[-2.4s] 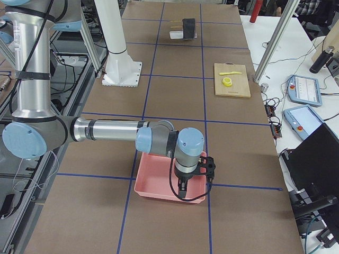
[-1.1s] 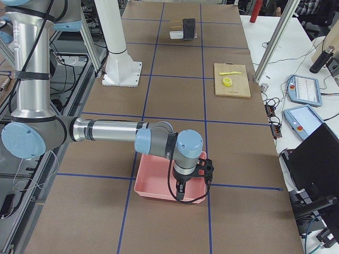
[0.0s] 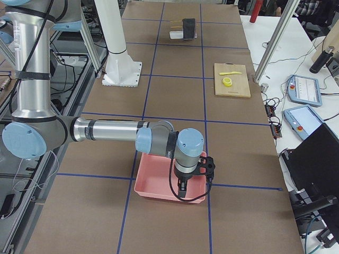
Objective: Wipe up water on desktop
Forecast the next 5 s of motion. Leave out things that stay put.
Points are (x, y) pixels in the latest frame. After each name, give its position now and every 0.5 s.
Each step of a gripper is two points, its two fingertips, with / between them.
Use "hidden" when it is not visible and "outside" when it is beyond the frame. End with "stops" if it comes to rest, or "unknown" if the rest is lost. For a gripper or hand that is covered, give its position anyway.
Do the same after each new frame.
robot's left gripper: outside outside outside outside outside/(194, 1) (194, 6)/(195, 10) (192, 12)/(193, 15) (190, 17)/(191, 20) (189, 19)/(190, 21) stops
robot's right gripper: (182, 173)/(181, 193) (185, 171)/(185, 191) (187, 169)/(187, 189) (187, 165)/(187, 185) (189, 161)/(188, 181) stops

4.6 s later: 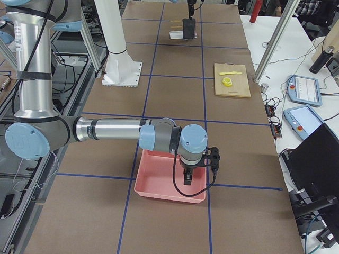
dark grey cloth: (189, 29) (190, 26) (191, 24) (192, 21) (195, 25) (198, 30) (196, 42) (194, 49) (190, 54) (187, 56) (186, 57)
robot's left gripper: (189, 20)/(189, 22) (189, 21)/(189, 21) (189, 20)/(189, 20) (192, 14)/(192, 14) (200, 9)/(200, 9) (200, 21)/(200, 21) (198, 33)/(198, 33) (194, 41)/(195, 41) (192, 44)/(192, 44) (187, 48)/(188, 48) (187, 48)/(188, 48)
robot's right gripper: (188, 159)/(187, 179) (188, 159)/(187, 179) (188, 159)/(187, 179) (188, 158)/(188, 178) (190, 152)/(191, 172) (195, 138)/(202, 155) (198, 105)/(209, 117) (192, 80)/(204, 89) (180, 67)/(190, 74) (176, 62)/(185, 70) (173, 61)/(183, 68)

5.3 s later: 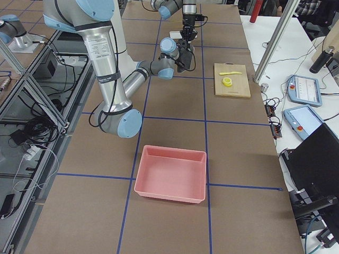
dark grey cloth: (185, 57) (185, 58) (186, 63) (186, 77) (187, 91) (185, 101) (176, 99) (168, 97) (162, 97) (177, 109) (186, 117)
robot's left gripper: (187, 49)/(187, 49) (187, 51)/(187, 51) (187, 51)/(192, 51) (187, 46)/(196, 47) (190, 33)/(199, 34) (191, 26)/(199, 28) (191, 25)/(199, 27) (192, 24)/(200, 26) (191, 19)/(198, 22) (189, 8)/(193, 12) (191, 0)/(194, 5)
robot's right gripper: (174, 60)/(182, 68) (177, 64)/(178, 64) (178, 64)/(178, 64) (180, 69)/(181, 69) (187, 86)/(187, 86) (183, 96)/(183, 96) (171, 105)/(171, 105) (155, 96)/(155, 96) (154, 89)/(154, 89) (174, 99)/(174, 99) (191, 116)/(191, 116)

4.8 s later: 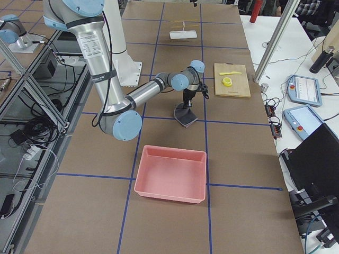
dark grey cloth: (185, 115) (188, 120) (186, 121) (171, 113) (159, 106) (170, 111) (181, 111) (191, 109) (202, 108) (188, 133) (169, 161)
robot's left gripper: (190, 4)/(194, 8) outside/(193, 2) outside outside stops
robot's right gripper: (184, 109)/(184, 109) (191, 117)/(192, 118) (175, 111)/(175, 112) (153, 99)/(153, 99) (147, 101)/(147, 101) (166, 110)/(166, 111) (183, 116)/(183, 116) (199, 110)/(199, 110) (202, 101)/(202, 101) (186, 124)/(186, 124) (166, 148)/(166, 149)

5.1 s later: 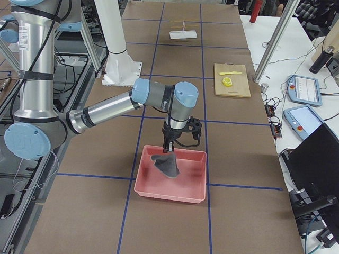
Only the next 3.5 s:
dark grey cloth: (167, 165) (167, 169) (166, 173) stops
robot's right gripper: (165, 148)/(165, 150) (171, 148)/(172, 164) (182, 159)/(185, 177) (183, 170)/(186, 189) (187, 162)/(189, 181) (191, 156)/(191, 175) stops

